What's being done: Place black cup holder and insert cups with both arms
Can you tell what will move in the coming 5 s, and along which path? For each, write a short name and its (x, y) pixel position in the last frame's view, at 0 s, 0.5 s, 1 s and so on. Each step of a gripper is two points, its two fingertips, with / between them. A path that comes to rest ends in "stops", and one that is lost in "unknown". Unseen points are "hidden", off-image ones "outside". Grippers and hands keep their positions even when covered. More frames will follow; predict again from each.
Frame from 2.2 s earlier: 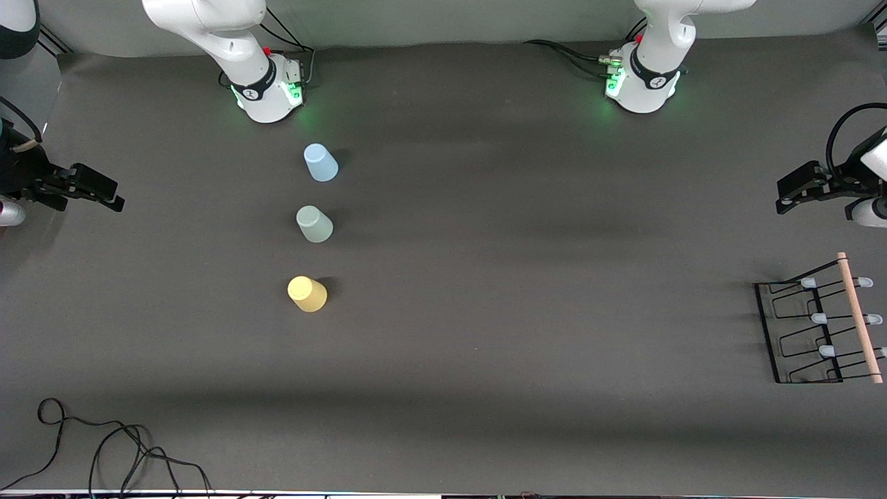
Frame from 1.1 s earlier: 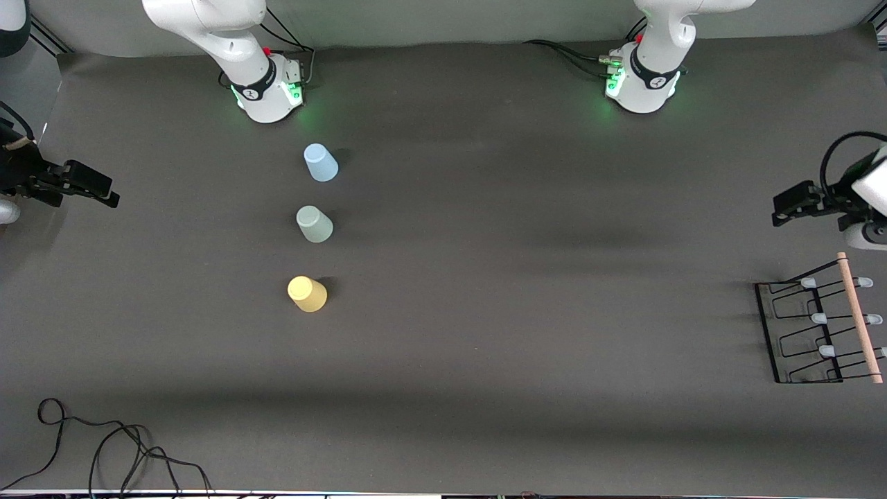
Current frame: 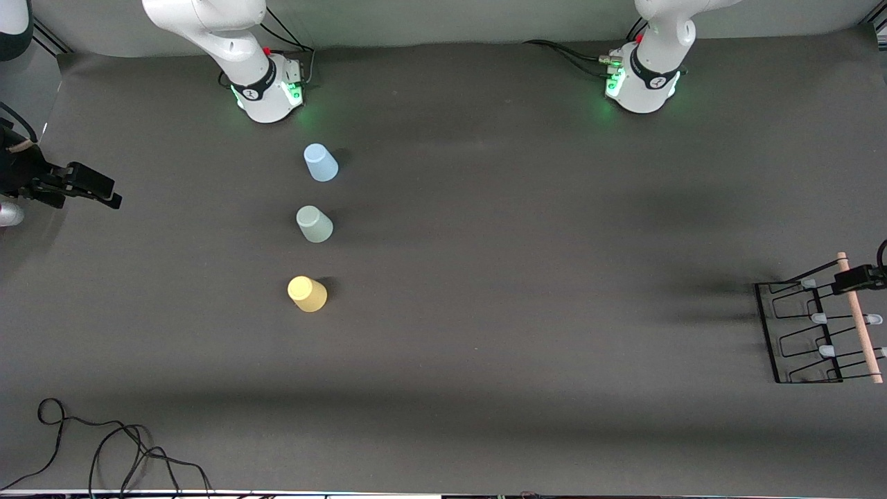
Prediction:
black wire cup holder with wooden handle: (823, 324) (823, 324) (823, 324) (824, 323) (816, 318) (752, 313) (621, 290) (532, 275) (495, 271) (483, 273) (473, 266)
robot's left gripper: (838, 290)/outside (834, 298)/(878, 301) (838, 304)/(864, 307) (844, 312)/(853, 313) (848, 307)/(857, 309) (773, 301)/(781, 302) (633, 277)/(642, 277) (528, 255)/(536, 255) (489, 256)/(496, 256) (477, 259)/(484, 259) (463, 248)/(470, 248)

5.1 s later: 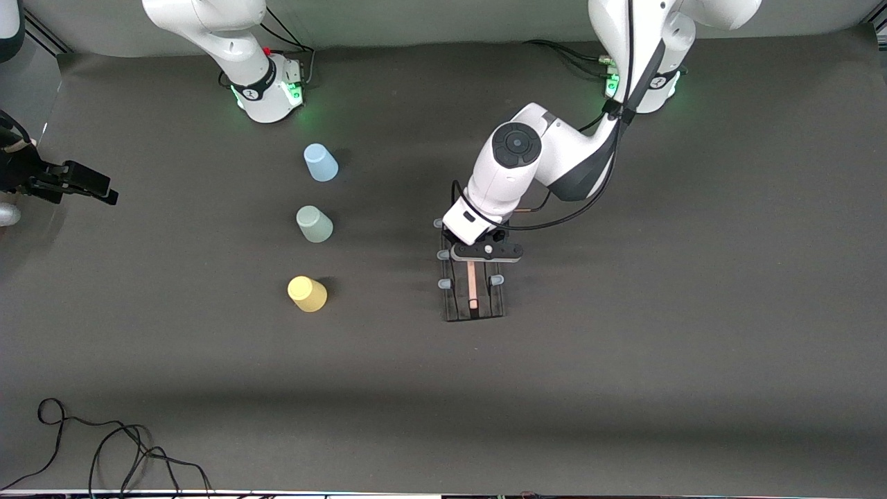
robot's left gripper: (462, 247)/(469, 247) (459, 248)/(466, 248) (451, 251)/(484, 253) (464, 253)/(508, 254) (540, 277)/(589, 274) (701, 260)/(759, 266) (757, 242)/(817, 251) (774, 206)/(837, 215) (776, 217)/(837, 225) (797, 219)/(863, 225) (804, 215)/(871, 220)
robot's right gripper: (63, 198)/(114, 200) (64, 196)/(116, 198) (70, 194)/(121, 195) (87, 187)/(137, 190) (169, 190)/(214, 200) (243, 216)/(281, 226) (268, 220)/(301, 230) (287, 227)/(317, 236) (293, 227)/(323, 235) (300, 223)/(331, 231) (304, 222)/(327, 228)

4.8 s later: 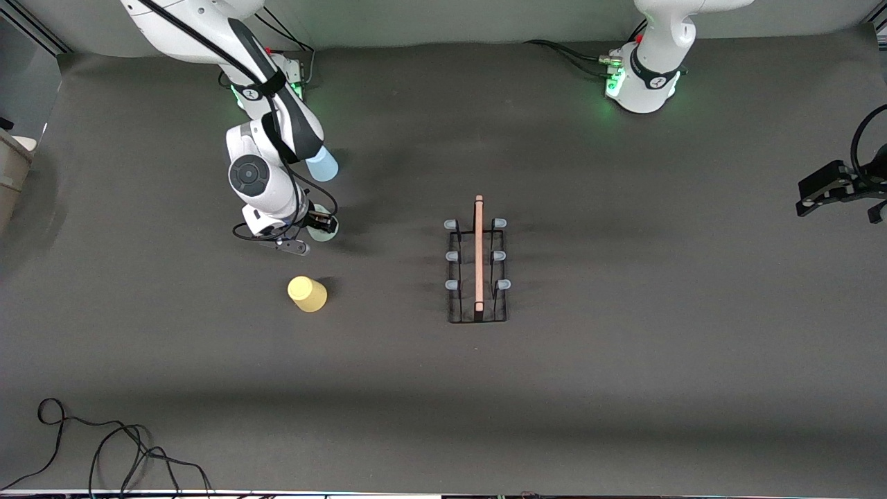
pale green cup: (319, 223) (317, 218) (325, 210) (362, 210) (422, 219) (443, 225) (449, 229) stops
robot's left gripper: (801, 211)/(869, 217) (794, 221)/(858, 227) (780, 230)/(841, 236) (792, 216)/(857, 222) (784, 218)/(848, 224) (773, 217)/(836, 223) (773, 217)/(835, 222) (773, 217)/(836, 223) (769, 218)/(832, 224) (768, 222)/(830, 230) (770, 222)/(833, 232)
robot's right gripper: (304, 223)/(328, 230) (302, 218)/(325, 224) (300, 209)/(324, 216) (345, 207)/(370, 217) (406, 213)/(430, 227) (427, 220)/(450, 234) (432, 221)/(456, 236) (428, 220)/(461, 240) (397, 227)/(433, 246) (304, 252)/(344, 263) (274, 279)/(312, 286)

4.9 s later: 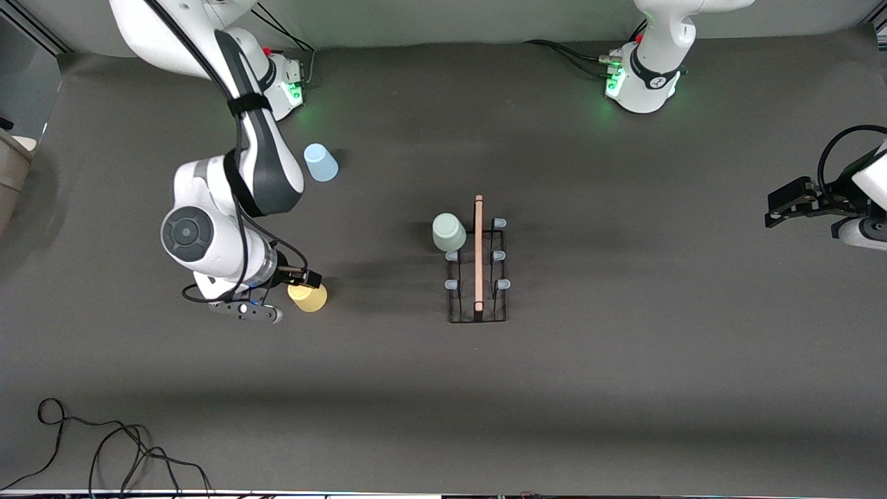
yellow cup: (308, 292) (308, 292) (308, 292) (310, 291) (314, 289) (351, 292) (409, 294) (444, 290) (451, 291) stops
robot's right gripper: (273, 276)/(312, 284) (277, 288)/(314, 295) (285, 288)/(320, 294) (293, 289)/(318, 293) (293, 280)/(320, 284) (332, 282)/(360, 290) (395, 283)/(421, 295) (434, 275)/(460, 288) (437, 277)/(462, 290) (435, 275)/(468, 291) (403, 266)/(440, 283)

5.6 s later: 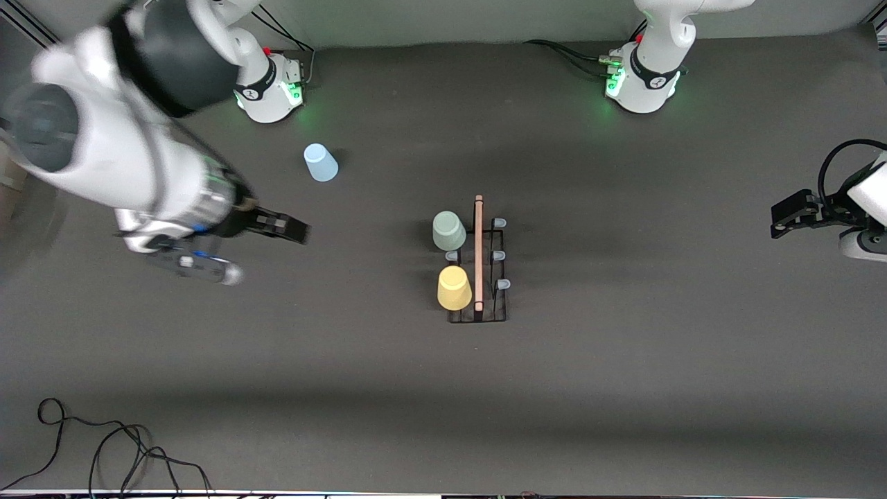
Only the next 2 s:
robot's right gripper: (255, 226)/(302, 238) (135, 207)/(184, 211) (92, 208)/(143, 213) (104, 217)/(154, 220) (99, 215)/(149, 217)

